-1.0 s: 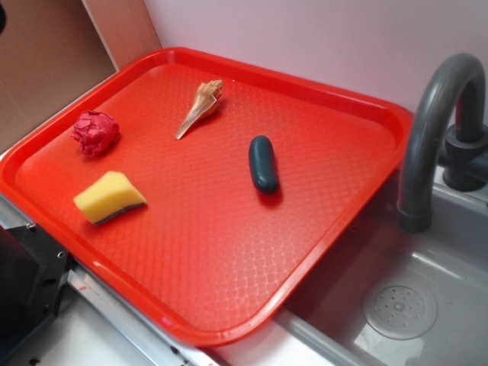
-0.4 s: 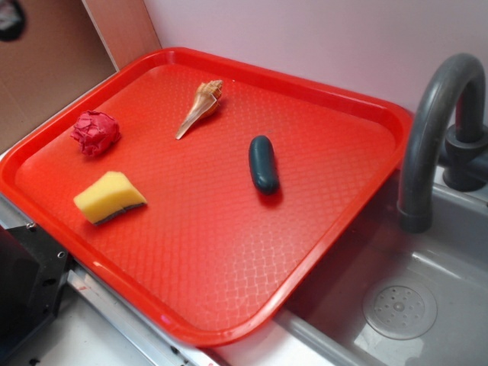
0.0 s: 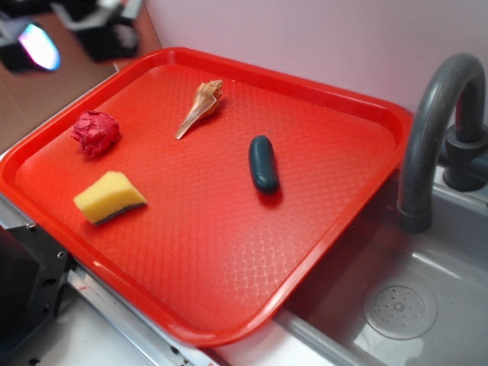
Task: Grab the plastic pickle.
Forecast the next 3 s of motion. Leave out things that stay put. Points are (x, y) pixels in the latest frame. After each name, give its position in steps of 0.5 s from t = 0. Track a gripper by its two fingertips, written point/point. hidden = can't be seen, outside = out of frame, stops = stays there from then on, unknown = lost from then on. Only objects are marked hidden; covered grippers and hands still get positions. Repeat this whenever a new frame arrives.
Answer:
dark green plastic pickle: (264, 165) (264, 165) (264, 165) (267, 164) (286, 163) (222, 111) (184, 80)
robot's right gripper: (62, 72)/(126, 61) (187, 123)/(248, 95) (236, 144)/(300, 126) (247, 175)/(309, 165) (272, 182)/(315, 176) (247, 171)/(285, 168) (157, 57)/(187, 53)

